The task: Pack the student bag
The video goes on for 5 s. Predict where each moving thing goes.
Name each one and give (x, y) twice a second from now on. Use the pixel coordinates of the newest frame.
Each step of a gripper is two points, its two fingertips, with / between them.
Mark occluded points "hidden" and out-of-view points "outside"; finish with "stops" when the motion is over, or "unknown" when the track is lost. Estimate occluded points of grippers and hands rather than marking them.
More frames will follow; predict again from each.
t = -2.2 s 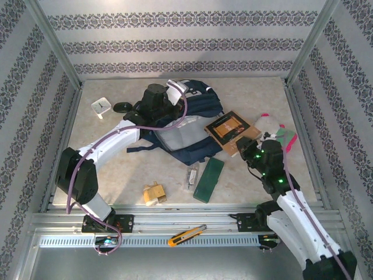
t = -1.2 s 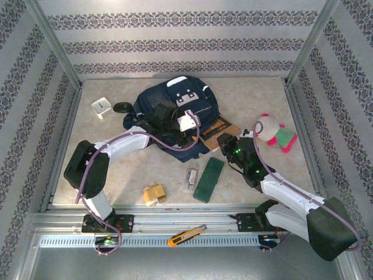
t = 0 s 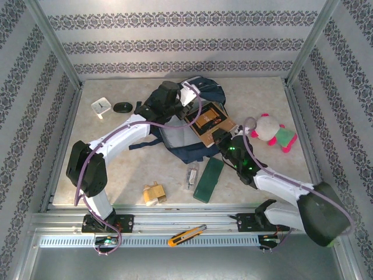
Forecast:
brown and black book: (210, 124) (197, 113) (187, 107) (186, 111) hidden hidden hidden hidden hidden hidden hidden
robot's left gripper: (189, 99)/(190, 100) (188, 95)/(189, 96) (190, 96)/(191, 97) (189, 95)/(190, 96) (187, 99)/(188, 100) (189, 127)/(190, 128) (172, 112)/(185, 121) (139, 117)/(155, 119) (132, 121)/(147, 122) (147, 127)/(157, 130) (159, 129)/(164, 131)
robot's right gripper: (213, 131)/(214, 132) (200, 119)/(200, 120) (189, 113)/(190, 115) (194, 118)/(196, 126) (204, 121)/(208, 129) (225, 121)/(233, 126) (205, 126)/(216, 123) (179, 157)/(180, 142) (183, 147)/(183, 147) (198, 131)/(198, 131) (198, 130)/(198, 129)

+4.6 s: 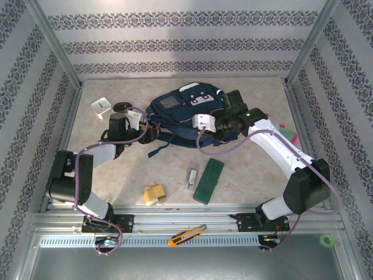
navy blue backpack: (191, 116) (192, 116) (191, 114) (189, 115) (186, 117) (184, 118) (181, 117) stops
robot's left gripper: (149, 128)/(158, 131) (160, 129)/(163, 130) (164, 128)/(164, 128) (176, 136)/(176, 136) (167, 143)/(167, 143) (165, 150)/(165, 150) (179, 157)/(179, 157) (179, 149)/(186, 156) (166, 140)/(169, 153) (173, 143)/(173, 150) (174, 146)/(174, 147)
robot's right gripper: (198, 132)/(198, 131) (198, 130)/(198, 129) (198, 126)/(198, 126) (190, 130)/(190, 130) (196, 125)/(205, 120) (200, 137)/(208, 141) (203, 133)/(207, 137) (201, 125)/(208, 129) (198, 126)/(205, 126) (187, 150)/(194, 151) (181, 153)/(187, 153)

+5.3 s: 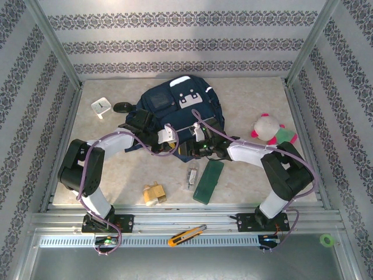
navy blue backpack: (180, 117) (181, 117) (181, 117) (180, 117) (178, 117) (177, 117) (176, 118) (173, 121) (171, 124) stops
robot's left gripper: (174, 147)/(174, 147) (177, 146)/(177, 146) (178, 145)/(178, 145) (178, 145)/(178, 145) (175, 143)/(175, 143) (178, 140)/(179, 153) (192, 142)/(193, 144) (174, 145)/(174, 146) (167, 149)/(168, 150) (168, 150)/(168, 151) (165, 148)/(165, 148)
robot's right gripper: (179, 151)/(185, 152) (179, 149)/(186, 149) (186, 146)/(187, 146) (196, 146)/(196, 146) (209, 144)/(209, 144) (202, 148)/(202, 148) (202, 147)/(202, 147) (208, 142)/(208, 142) (213, 141)/(213, 141) (216, 131)/(216, 131) (220, 125)/(226, 128)

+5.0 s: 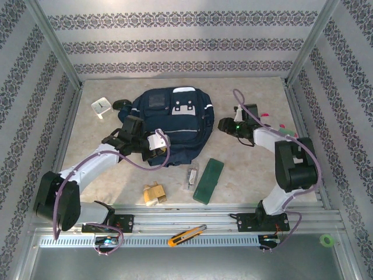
navy blue backpack: (169, 125) (169, 123) (169, 121) (166, 119) (166, 119) (162, 118) (157, 118) (157, 119) (158, 116) (160, 112) (160, 112)
black computer mouse: (122, 105) (121, 102) (121, 100) (120, 96) (120, 96) (119, 93) (118, 90) stops
robot's left gripper: (165, 148)/(165, 149) (163, 137)/(167, 150) (161, 130)/(170, 142) (166, 134)/(173, 148) (184, 132)/(190, 145) (174, 131)/(175, 131) (168, 131)/(168, 131) (169, 131)/(169, 131) (172, 130)/(172, 130) (173, 111)/(182, 122) (164, 110)/(170, 128)
robot's right gripper: (219, 125)/(226, 128) (212, 128)/(220, 130) (191, 143)/(199, 146) (184, 137)/(191, 140) (214, 133)/(224, 137) (215, 135)/(226, 134) (192, 138)/(200, 132) (195, 128)/(201, 126) (201, 122)/(210, 120) (207, 130)/(218, 129) (205, 135)/(216, 134)

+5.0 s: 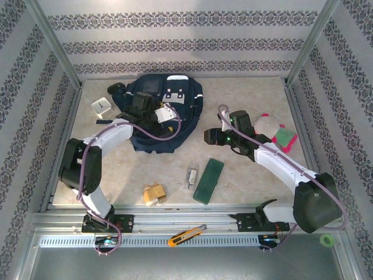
navy blue backpack: (160, 112) (160, 112) (160, 111) (159, 111) (162, 123) (161, 127) stops
robot's left gripper: (164, 110)/(170, 128) (168, 112)/(172, 131) (168, 118)/(170, 137) (169, 123)/(169, 123) (168, 124)/(168, 124) (167, 128)/(167, 129) stops
robot's right gripper: (205, 135)/(216, 134) (204, 135)/(215, 134) (204, 134)/(215, 133) (206, 133)/(216, 132) (202, 130)/(211, 125) (201, 119)/(205, 112) (198, 126)/(199, 119) (199, 138)/(199, 130) (205, 132)/(205, 124) (198, 128)/(199, 120) (197, 125)/(198, 117)

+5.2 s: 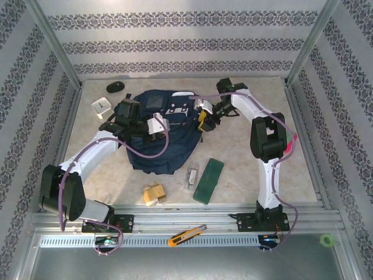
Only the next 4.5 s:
robot's right gripper: (199, 129)/(199, 122) (203, 128)/(203, 120) (196, 126)/(197, 119) (198, 129)/(198, 123) (196, 124)/(197, 121) (198, 121)/(198, 121) (196, 125)/(196, 125) (202, 121)/(204, 117) (198, 126)/(200, 122) (198, 126)/(198, 126)

